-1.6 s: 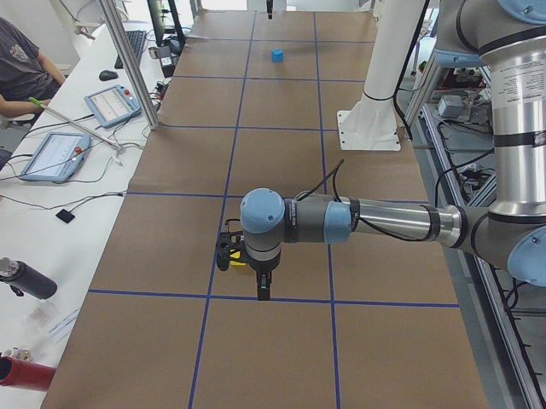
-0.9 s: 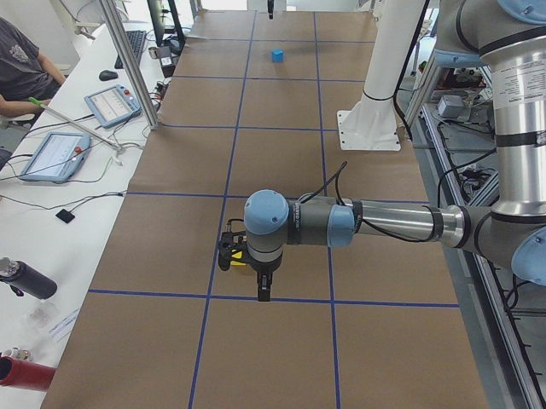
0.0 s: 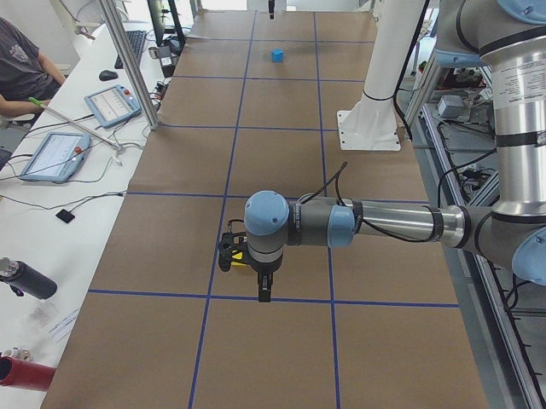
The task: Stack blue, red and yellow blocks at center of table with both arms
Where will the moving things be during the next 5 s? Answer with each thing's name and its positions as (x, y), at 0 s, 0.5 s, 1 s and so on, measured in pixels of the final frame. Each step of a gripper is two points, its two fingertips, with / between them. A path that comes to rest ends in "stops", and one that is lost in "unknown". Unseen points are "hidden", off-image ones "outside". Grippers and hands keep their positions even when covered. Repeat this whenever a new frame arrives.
blue block: (277, 55) (277, 55) (277, 55) (277, 55) (277, 55) (277, 55) (277, 55) (277, 55) (277, 55) (273, 56) (268, 62)
robot's right gripper: (273, 21)/(274, 13) (273, 22)/(273, 14) (274, 28)/(272, 20) (277, 39)/(273, 32) (282, 46)/(275, 40) (284, 52)/(277, 45) (282, 55)/(275, 48) (283, 57)/(276, 50) (282, 58)/(275, 53) (279, 59)/(275, 55) (271, 63)/(268, 59)

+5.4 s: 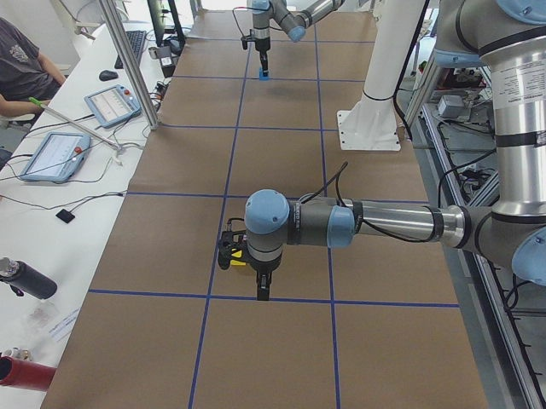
blue block: (264, 74) (264, 95) (263, 113) (262, 118) (261, 121) stops
robot's left gripper: (263, 294)/(265, 263) (263, 295)/(265, 263) (263, 295)/(266, 264) (263, 295)/(266, 264) (263, 295)/(266, 263) (263, 295)/(266, 263) (263, 295)/(266, 263) (263, 295)/(266, 263) (263, 295)/(266, 263) (261, 293)/(264, 261) (255, 273)/(257, 244)
robot's right gripper: (266, 77)/(265, 73) (265, 101)/(265, 95) (264, 117)/(265, 111) (262, 121)/(263, 115) (262, 123)/(263, 117) (262, 125)/(263, 119) (262, 127)/(262, 121) (261, 129)/(261, 122) (260, 129)/(261, 122) (258, 125)/(259, 114) (256, 107)/(258, 97)

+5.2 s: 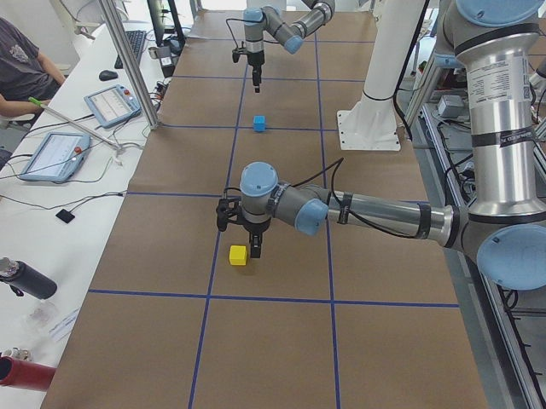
red block: hidden (259, 210) (259, 210) (259, 210) (259, 207) (258, 203) (256, 195) (250, 149) (250, 129) (251, 112) (256, 113)
robot's left gripper: (255, 253)/(256, 227) (257, 218)/(259, 197) (261, 211)/(264, 192) (260, 215)/(263, 197) (259, 218)/(262, 199) (260, 218)/(263, 201) (259, 202)/(260, 192) (252, 155)/(254, 146) (254, 128)/(255, 120) (253, 117)/(255, 109) (259, 118)/(260, 111)
robot's right gripper: (258, 93)/(260, 85) (264, 73)/(264, 65) (265, 68)/(265, 60) (265, 69)/(265, 60) (265, 69)/(265, 60) (265, 69)/(265, 61) (265, 69)/(265, 61) (265, 64)/(264, 55) (265, 57)/(264, 48) stops

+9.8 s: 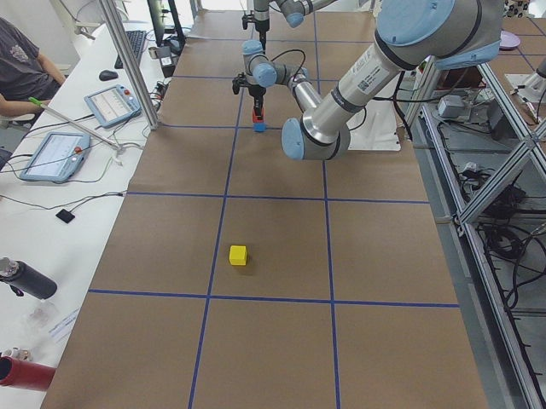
yellow block: (238, 256) (238, 256) (238, 256) (238, 256) (238, 256) (238, 256) (238, 256) (238, 256) (237, 238) (234, 203) (240, 163)
robot's left gripper: (260, 120)/(261, 113) (260, 122)/(262, 111) (260, 118)/(262, 106) (256, 135)/(261, 121) (237, 196)/(245, 179) (232, 247)/(240, 226) (234, 262)/(241, 241) (235, 269)/(241, 246) (236, 264)/(239, 249) (235, 235)/(237, 222) (238, 165)/(239, 155)

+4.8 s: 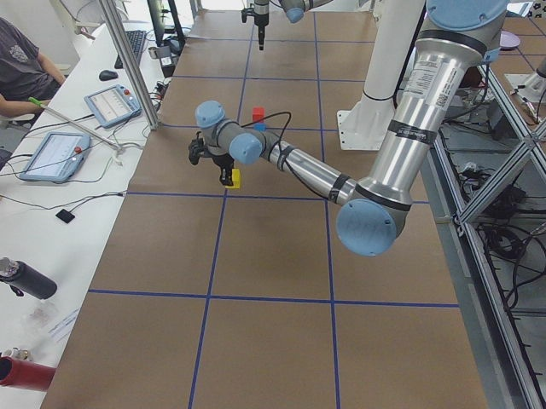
yellow block: (232, 179) (256, 131) (258, 119) (258, 110) stops
robot's left gripper: (232, 188)/(233, 176) (255, 134)/(256, 125) (262, 113)/(262, 105) (258, 107)/(258, 100) stops

